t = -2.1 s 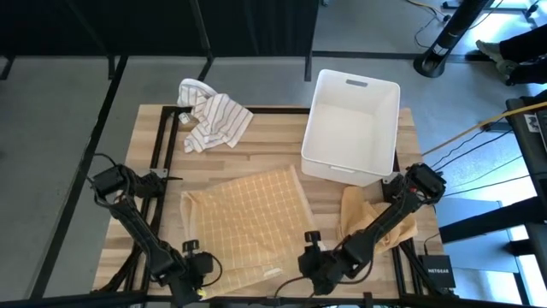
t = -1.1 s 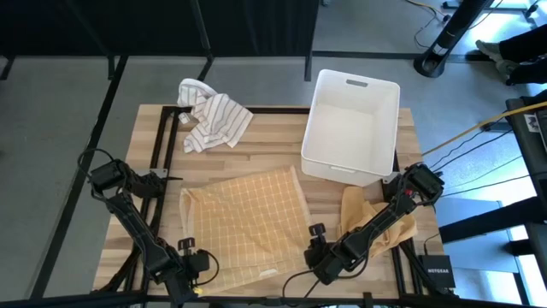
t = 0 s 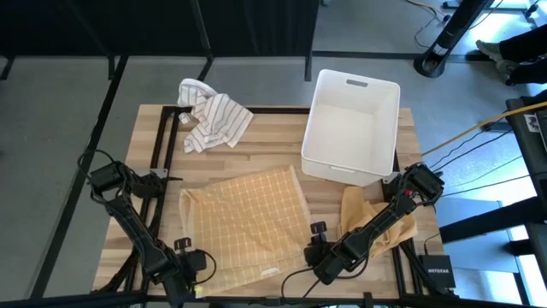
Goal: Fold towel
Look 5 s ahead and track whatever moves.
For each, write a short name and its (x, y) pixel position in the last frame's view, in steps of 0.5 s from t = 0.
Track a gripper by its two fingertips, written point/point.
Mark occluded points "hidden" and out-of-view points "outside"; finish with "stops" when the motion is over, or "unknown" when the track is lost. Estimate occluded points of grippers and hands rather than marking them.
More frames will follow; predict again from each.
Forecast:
yellow checked towel: (245, 228) (243, 223) (244, 230) (246, 238) (249, 244) (249, 244) (248, 244) (249, 242) (251, 239) (258, 241) (258, 240)
robot's left gripper: (195, 266)/(196, 273) (188, 260)/(188, 260) (192, 277)/(192, 278) (191, 298)/(191, 298) outside (203, 306)/(203, 306) (196, 304)/outside (195, 227)/(200, 234) (192, 198)/(198, 203) (196, 203)/(199, 209) (180, 200)/(184, 206)
robot's right gripper: (309, 253)/(308, 245) (307, 246)/(307, 246) (306, 237)/(306, 237) (311, 246)/(311, 246) (318, 252)/(318, 252) (323, 254)/(321, 247) (306, 252)/(304, 242) (303, 239)/(302, 230) (309, 246)/(310, 236) (287, 239)/(288, 229) (292, 234)/(293, 224)

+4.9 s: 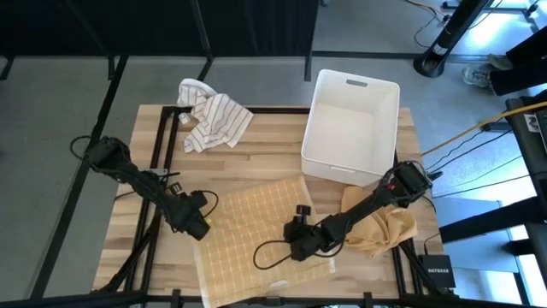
yellow checked towel: (258, 240) (260, 240) (260, 240) (260, 240) (260, 240) (259, 240) (258, 239) (257, 237) (253, 229) (248, 222) (244, 215)
robot's left gripper: (184, 201)/(188, 208) (176, 199)/(181, 205) (180, 197)/(183, 203) (186, 208)/(189, 215) (186, 204)/(191, 209) (191, 202)/(192, 202) (205, 206)/(205, 206) (198, 197)/(199, 197) (205, 205)/(208, 211) (211, 220)/(213, 227) (196, 190)/(199, 196)
robot's right gripper: (288, 234)/(290, 224) (290, 236)/(292, 227) (290, 235)/(291, 226) (289, 236)/(291, 226) (289, 236)/(290, 226) (289, 236)/(291, 226) (289, 236)/(291, 226) (289, 235)/(290, 226) (288, 235)/(289, 226) (298, 248)/(297, 238) (290, 217)/(291, 207)

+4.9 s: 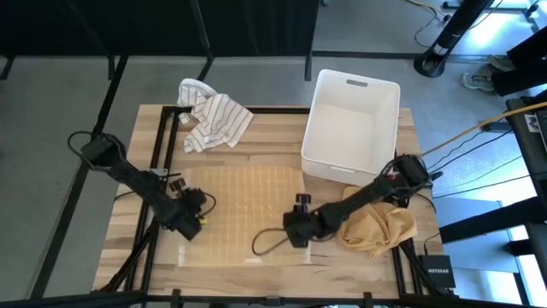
robot's left gripper: (196, 193)/(199, 199) (211, 235)/(212, 242) (192, 252)/(191, 260) (187, 249)/(187, 257) (187, 248)/(187, 256) (187, 248)/(187, 256) (187, 248)/(187, 256) (187, 249)/(187, 256) (187, 252)/(187, 252) (189, 232)/(189, 233) (196, 215)/(196, 215)
robot's right gripper: (289, 221)/(290, 212) (288, 250)/(287, 240) (289, 257)/(289, 247) (288, 255)/(288, 245) (293, 257)/(292, 247) (297, 252)/(296, 242) (298, 247)/(298, 244) (299, 247)/(299, 246) (299, 246)/(299, 246) (299, 229)/(299, 229) (295, 198)/(295, 198)

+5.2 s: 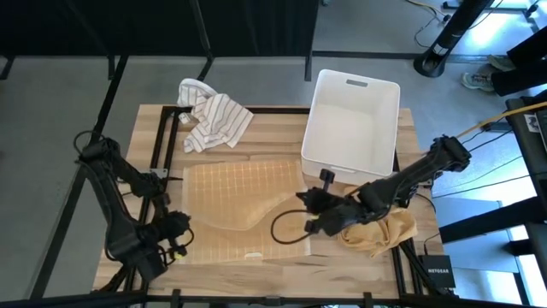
yellow checked towel: (244, 211) (244, 215) (244, 218) (244, 219) (245, 219) (244, 220) (244, 221) (245, 223) (250, 231) stops
robot's left gripper: (189, 218)/(189, 218) (181, 240)/(181, 240) (183, 257)/(183, 257) (187, 269)/(187, 269) (189, 274)/(190, 274) (190, 276)/(190, 276) (184, 274)/(185, 284) (212, 244)/(215, 253) (214, 260)/(215, 268) (210, 233)/(212, 242) (202, 223)/(202, 235)
robot's right gripper: (297, 195)/(297, 195) (304, 230)/(304, 230) (306, 247)/(306, 247) (307, 252)/(307, 252) (307, 252)/(307, 252) (314, 260)/(314, 250) (308, 258)/(307, 247) (283, 252)/(282, 241) (301, 270)/(299, 259) (296, 246)/(295, 234) (297, 231)/(296, 220)

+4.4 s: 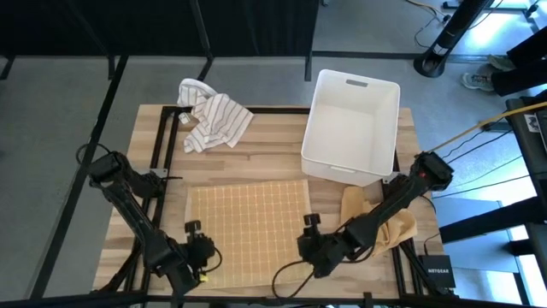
robot's left gripper: (212, 242)/(213, 251) (204, 222)/(205, 234) (200, 217)/(201, 228) (201, 225)/(200, 236) stops
robot's right gripper: (298, 251)/(297, 239) (298, 230)/(297, 219) (290, 231)/(289, 220) (294, 228)/(294, 217) (294, 227)/(295, 216) (303, 230)/(302, 219) (308, 228)/(307, 218) stops

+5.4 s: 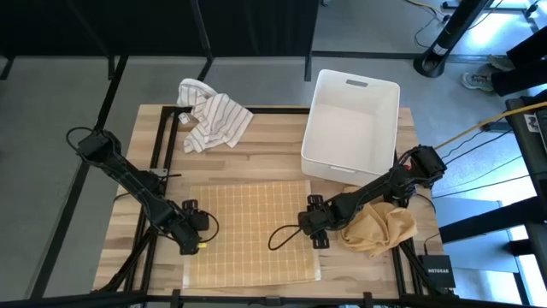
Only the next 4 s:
yellow checked towel: (251, 234) (251, 234) (250, 233) (251, 232) (251, 231) (251, 227) (252, 222) (253, 202) (252, 191)
robot's left gripper: (201, 224)/(201, 238) (203, 221)/(202, 236) (201, 221)/(201, 235) (200, 225)/(200, 233) (200, 225)/(200, 232) (201, 229)/(201, 229) (200, 219)/(200, 219) (191, 192)/(191, 192) (198, 183)/(198, 183)
robot's right gripper: (309, 232)/(308, 218) (309, 232)/(308, 218) (309, 232)/(308, 218) (310, 229)/(309, 220) (310, 224)/(310, 223) (309, 218)/(309, 218) (307, 204)/(307, 204) (309, 189)/(309, 189) (310, 174)/(310, 174)

